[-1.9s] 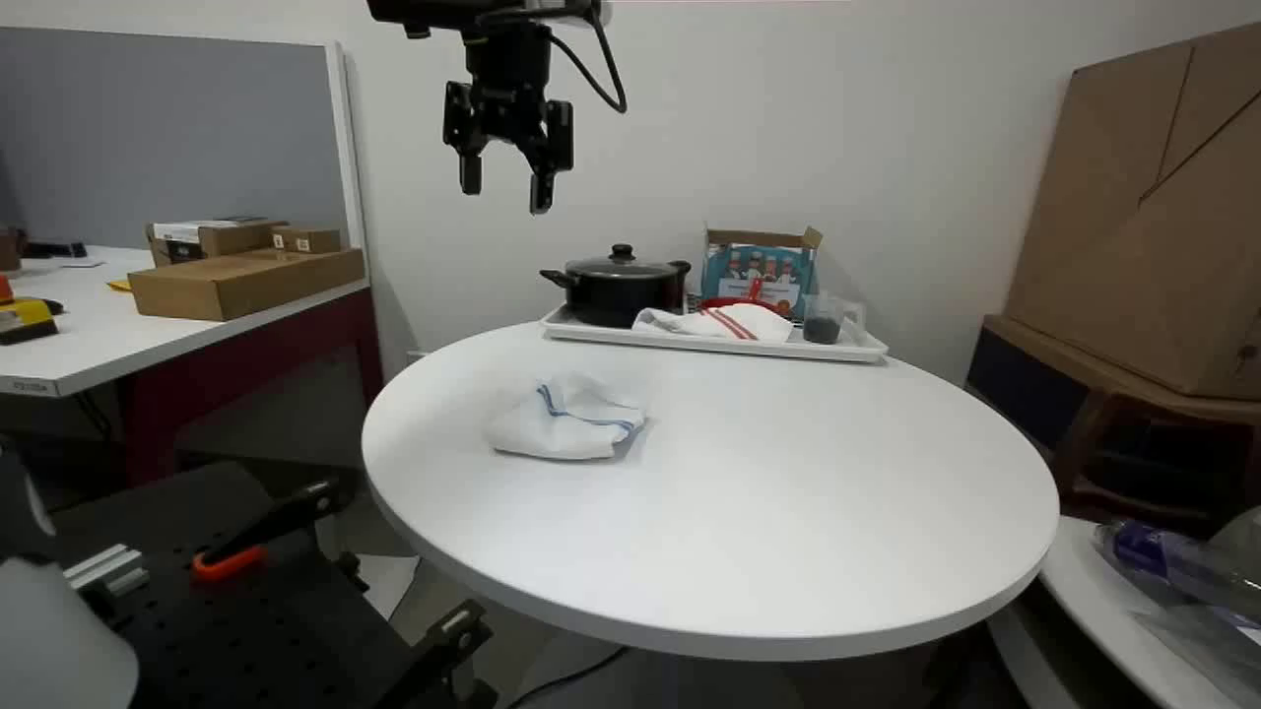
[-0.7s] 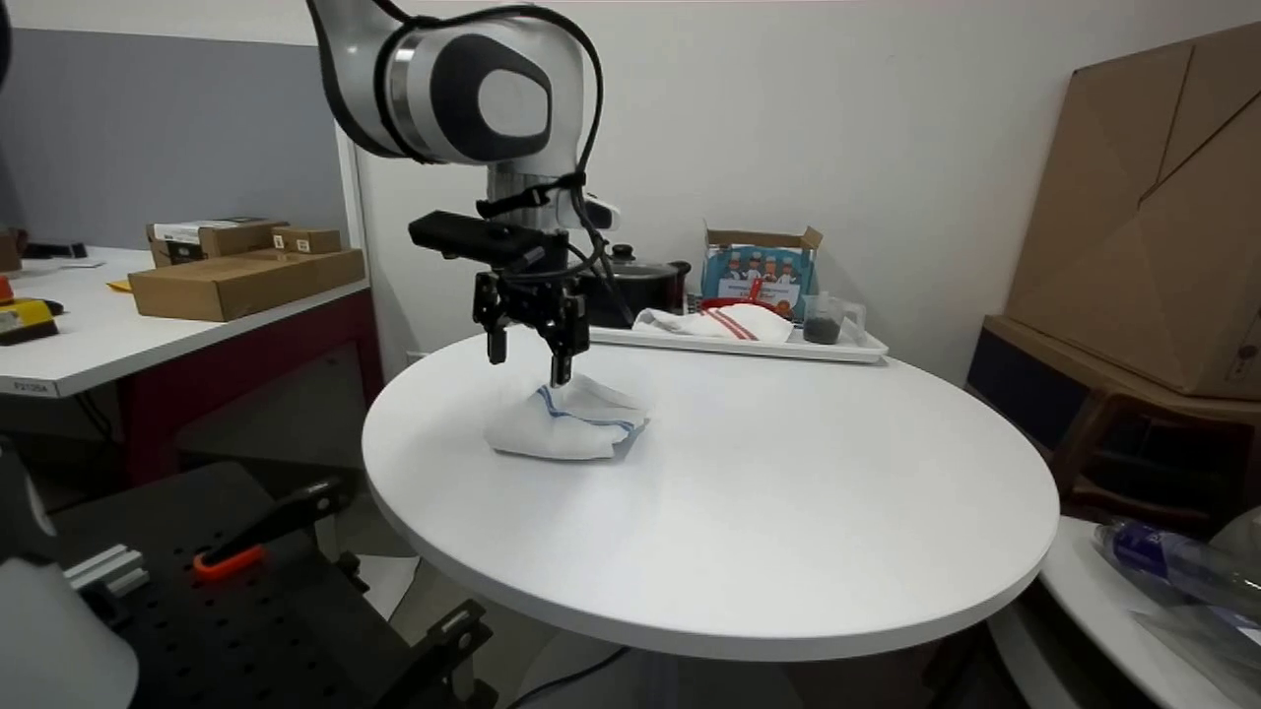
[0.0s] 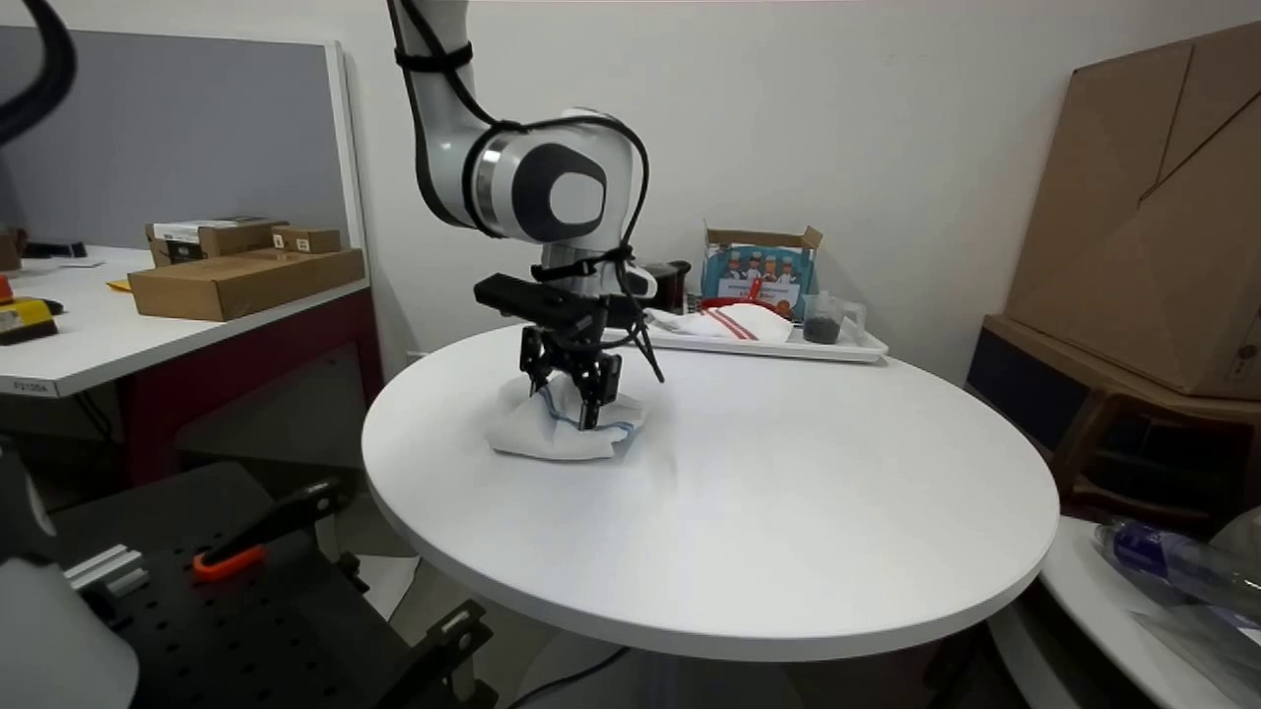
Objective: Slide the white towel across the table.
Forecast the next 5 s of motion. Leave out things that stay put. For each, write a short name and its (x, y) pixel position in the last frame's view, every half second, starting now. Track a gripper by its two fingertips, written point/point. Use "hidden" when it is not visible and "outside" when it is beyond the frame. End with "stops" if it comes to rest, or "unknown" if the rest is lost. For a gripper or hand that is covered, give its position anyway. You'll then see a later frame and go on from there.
white towel with blue stripe: (565, 420) (558, 420) (556, 423) (543, 429) (600, 457) (654, 485) (631, 437) (557, 412) (521, 424) (570, 438) (540, 407)
gripper: (585, 427)/(540, 406) (553, 430)/(537, 423) (550, 425)/(513, 410) (533, 427)/(515, 419) (570, 450)/(566, 448) (643, 486)/(639, 484) (615, 435)/(612, 433) (545, 402)/(542, 401) (483, 425)/(479, 423) (563, 439)/(559, 437) (534, 391)/(530, 390)

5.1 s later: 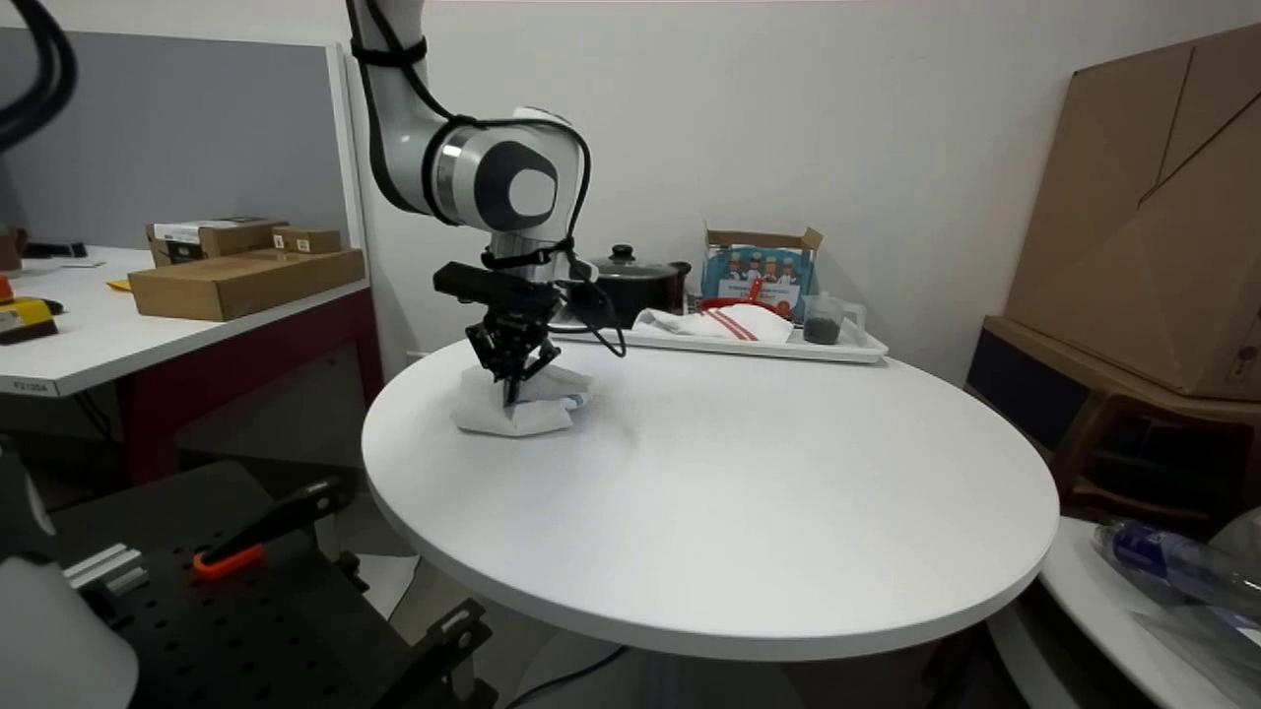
white towel with blue stripe: (520, 402) (446, 417) (502, 445) (544, 411) (490, 400) (470, 419) (603, 425) (535, 388) (537, 390) (544, 394) (552, 398)
gripper: (509, 400)/(506, 399) (436, 421)/(432, 420) (483, 450)/(479, 449) (547, 399)/(543, 398) (480, 400)/(476, 399) (453, 425)/(449, 423) (585, 426)/(580, 425) (524, 390)/(521, 390) (445, 406)/(441, 406) (517, 440)/(512, 439) (539, 401)/(535, 401)

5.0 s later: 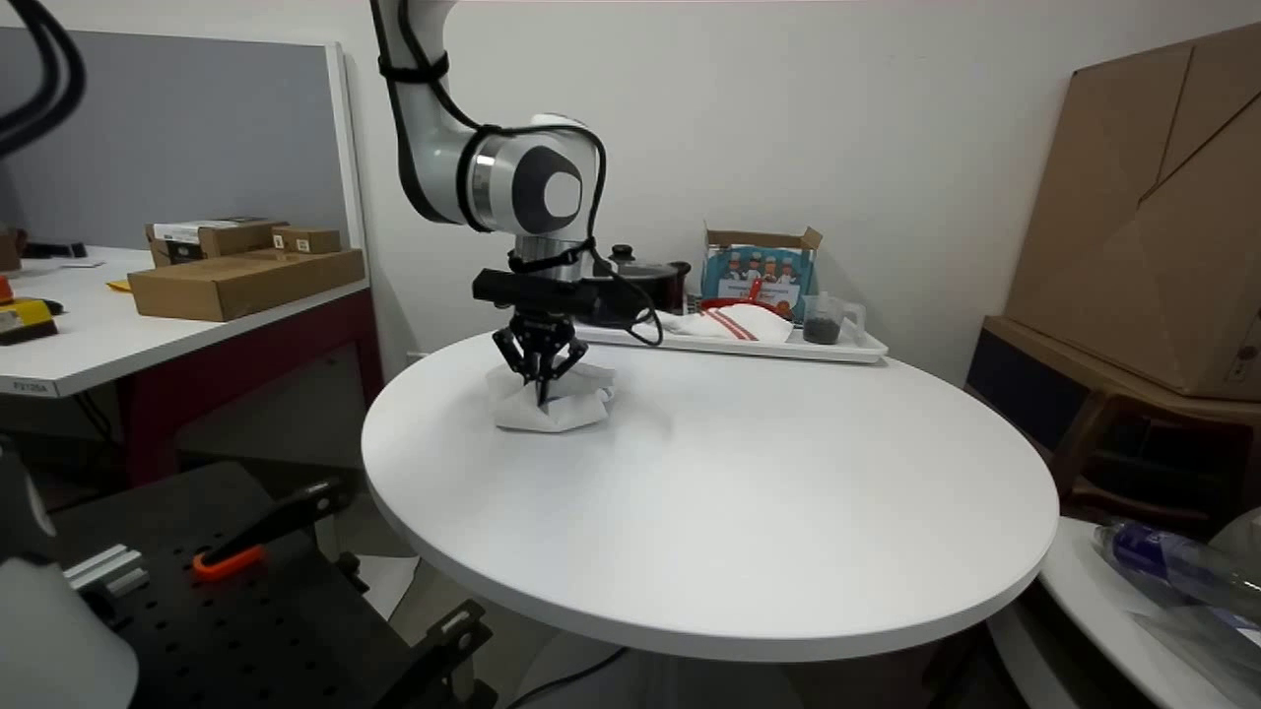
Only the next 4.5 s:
white towel with blue stripe: (552, 398) (564, 416) (575, 435) (554, 437) (467, 406) (472, 423) (555, 393) (585, 392) (596, 404) (607, 415)
gripper: (539, 401)/(535, 401) (443, 400)/(438, 399) (431, 444)/(426, 443) (588, 437)/(583, 436) (470, 400)/(466, 400) (456, 430)/(451, 429) (578, 389)/(574, 389) (487, 384)/(483, 384) (444, 406)/(439, 405) (582, 420)/(578, 419)

